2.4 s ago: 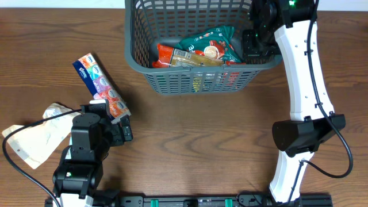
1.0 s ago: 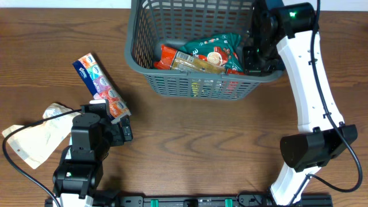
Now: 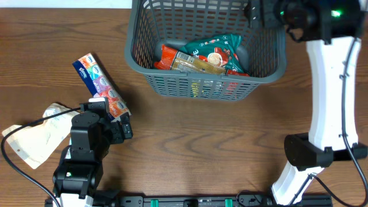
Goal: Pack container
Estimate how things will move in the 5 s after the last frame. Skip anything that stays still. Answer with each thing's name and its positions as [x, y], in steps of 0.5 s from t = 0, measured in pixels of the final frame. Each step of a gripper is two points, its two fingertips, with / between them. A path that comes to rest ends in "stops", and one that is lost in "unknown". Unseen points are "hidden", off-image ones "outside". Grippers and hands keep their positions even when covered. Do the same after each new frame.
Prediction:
colourful tissue multipack: [102, 89] [102, 89] [102, 89] [102, 89] [102, 89] [102, 89] [102, 89] [102, 89] [101, 88] [105, 81] [148, 58]
robot's left gripper: [98, 115]/[128, 113] [94, 111]/[125, 109] [45, 92]/[83, 75] [70, 69]/[99, 55] [85, 70]/[111, 58] [91, 83]/[115, 71] [91, 95]/[114, 82] [94, 90]/[116, 78] [103, 99]/[113, 93] [90, 75]/[95, 72] [93, 26]/[103, 30]
robot's right gripper: [254, 7]/outside [351, 25]/outside [322, 53]/[354, 71] [305, 60]/[335, 75] [306, 54]/[338, 66] [304, 56]/[335, 67] [297, 67]/[327, 78] stops

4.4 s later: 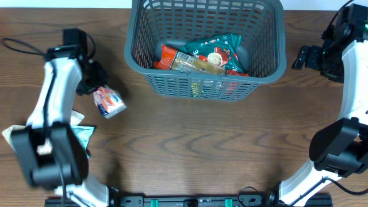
colourful tissue multipack: [97, 85] [139, 63] [181, 41] [205, 34] [205, 44] [204, 48] stops
robot's left gripper: [96, 83]/[101, 80] [84, 40]/[93, 42] outside/[165, 6] [196, 31]/[198, 39] [191, 21]/[201, 51] [163, 2]/[183, 34] [15, 94]/[44, 64] [26, 121]/[11, 88] [48, 128]/[31, 106] [51, 134]/[36, 116] [56, 136]/[47, 126]

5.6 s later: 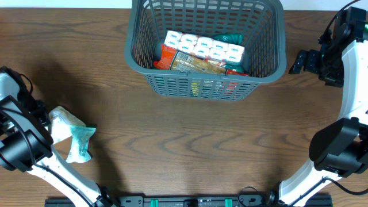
cream pouch: [46, 132] [33, 91] [86, 39] [167, 18] [198, 31] [196, 43] [192, 45] stops
robot's left gripper: [49, 131]/[48, 127] [12, 84]/[15, 80] [87, 12]/[93, 14] outside [196, 25]/[199, 33] [188, 20]/[198, 49] outside/[168, 14] [16, 72]/[61, 68] [33, 136]/[76, 129] [64, 135]/[98, 130] [66, 136]/[97, 128]
robot's right gripper: [294, 72]/[324, 82] [294, 73]/[324, 83] [294, 74]/[323, 84] [293, 74]/[323, 84] [293, 75]/[323, 85] [293, 76]/[323, 86] [293, 76]/[323, 86] [293, 76]/[323, 86] [292, 76]/[322, 86] [282, 74]/[312, 82] [286, 74]/[316, 82]

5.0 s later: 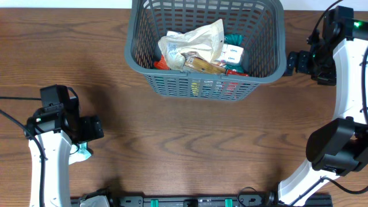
small light teal packet: [78, 144] [78, 144] [79, 144] [79, 137] [75, 114] [71, 92] [138, 37] [171, 45] hidden hidden [156, 52]
robot's left gripper: [66, 136]/[97, 128] [62, 134]/[92, 125] [63, 147]/[90, 135] [73, 140]/[96, 131] [85, 135]/[90, 133] [67, 78]/[73, 77] [140, 11]/[146, 14] [182, 36]/[184, 41] [179, 34]/[185, 58] [160, 11]/[175, 41] [60, 13]/[102, 25]
robot's right gripper: [286, 74]/[316, 82] [287, 72]/[317, 80] [288, 72]/[318, 80] [287, 73]/[317, 81] [287, 74]/[317, 82] [287, 74]/[317, 82] [287, 74]/[317, 82] [287, 75]/[317, 83] [287, 75]/[317, 83] [295, 54]/[326, 62] [311, 9]/[349, 14]

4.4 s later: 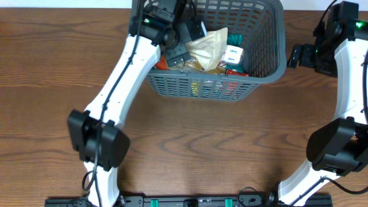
robot's left gripper: [171, 21]/[182, 50] [71, 6]/[110, 23] [61, 38]/[102, 46] [67, 86]/[106, 92] [77, 117]/[113, 123] stops
robot's right gripper: [293, 63]/[323, 70] [314, 9]/[351, 14] [305, 23]/[344, 30] [293, 49]/[335, 55] [273, 112]/[308, 116] [269, 131]/[304, 134] [269, 131]/[304, 134] [278, 142]/[314, 146] [266, 115]/[299, 116] [251, 120]/[282, 115] [250, 120]/[281, 115]

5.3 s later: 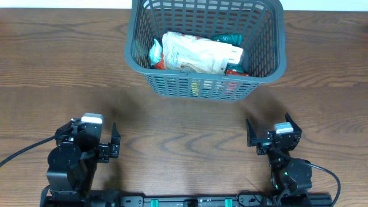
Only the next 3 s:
robot's left gripper: [77, 118]/[114, 123] [77, 118]/[114, 123] [79, 121]/[115, 127] [100, 114]/[133, 123] [97, 116]/[128, 119] stops

